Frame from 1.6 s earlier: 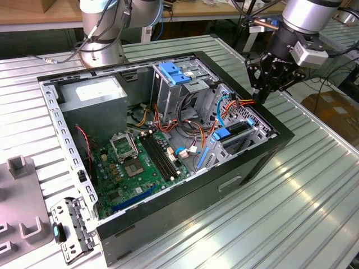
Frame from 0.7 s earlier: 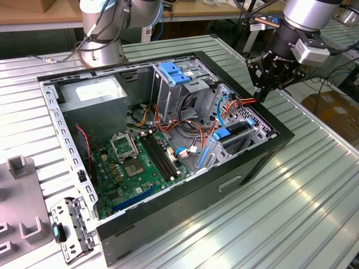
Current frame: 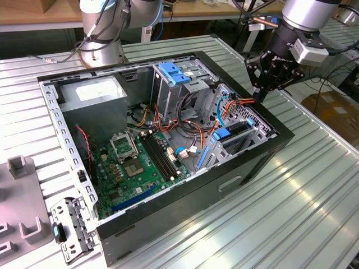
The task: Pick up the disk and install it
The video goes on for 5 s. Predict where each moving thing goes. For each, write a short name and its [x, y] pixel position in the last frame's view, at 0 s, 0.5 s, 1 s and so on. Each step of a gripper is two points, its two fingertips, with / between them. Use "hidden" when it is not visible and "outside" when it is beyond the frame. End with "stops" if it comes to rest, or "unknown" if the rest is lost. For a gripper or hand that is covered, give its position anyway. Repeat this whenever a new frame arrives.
gripper: [256, 98]/[259, 98] [254, 99]/[257, 99] [254, 99]/[257, 99] [254, 99]/[257, 100] [253, 100]/[256, 101] [251, 101]/[254, 102] [250, 101]/[253, 103] [250, 102]/[253, 103] [249, 103]/[252, 104] stops

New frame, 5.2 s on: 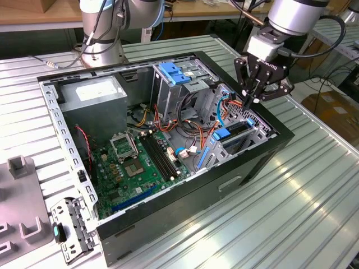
gripper: [246, 104]/[249, 106] [246, 105]/[248, 107] [245, 105]/[248, 107] [246, 105]/[248, 107] [246, 108]/[248, 110] [246, 109]/[248, 111] [247, 112]/[249, 114] stops

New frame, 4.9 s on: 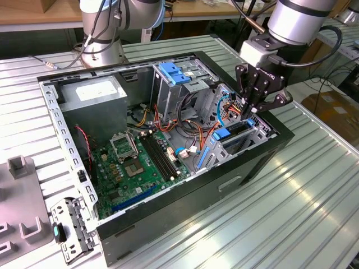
gripper: [246, 113]/[248, 115] [244, 114]/[246, 116] [243, 117]/[245, 119] [243, 118]/[245, 120] stops

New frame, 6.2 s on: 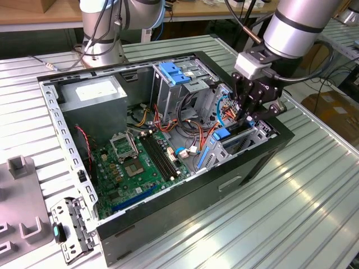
gripper: [240, 120]/[242, 122] [241, 116]/[245, 120] [243, 118]/[243, 118] [243, 118]/[243, 118] [243, 118]/[243, 118] [243, 118]/[243, 118] [241, 119]/[241, 119] [242, 116]/[242, 117] [243, 112]/[244, 113] [241, 112]/[242, 112] [243, 106]/[243, 106]

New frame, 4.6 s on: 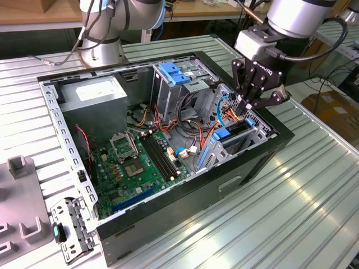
gripper: [242, 111]/[242, 111] [243, 105]/[243, 105] [240, 104]/[241, 104] [240, 100]/[240, 100] [240, 97]/[240, 98] [234, 91]/[234, 91] [234, 94]/[234, 94] [230, 91]/[234, 95] [229, 90]/[234, 94] [227, 88]/[231, 92] [229, 92]/[234, 96]

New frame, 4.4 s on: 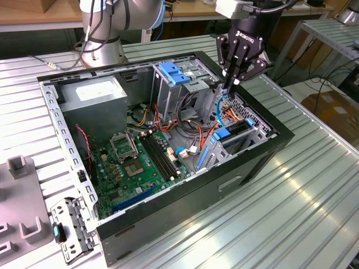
gripper: [227, 88]/[231, 91] [229, 91]/[233, 95] [229, 95]/[234, 98] [232, 99]/[234, 100] [233, 101]/[237, 103] [232, 102]/[241, 106] [237, 105]/[239, 106] [237, 106]/[239, 107] [238, 111]/[241, 112] [236, 112]/[238, 114] [235, 114]/[237, 115]

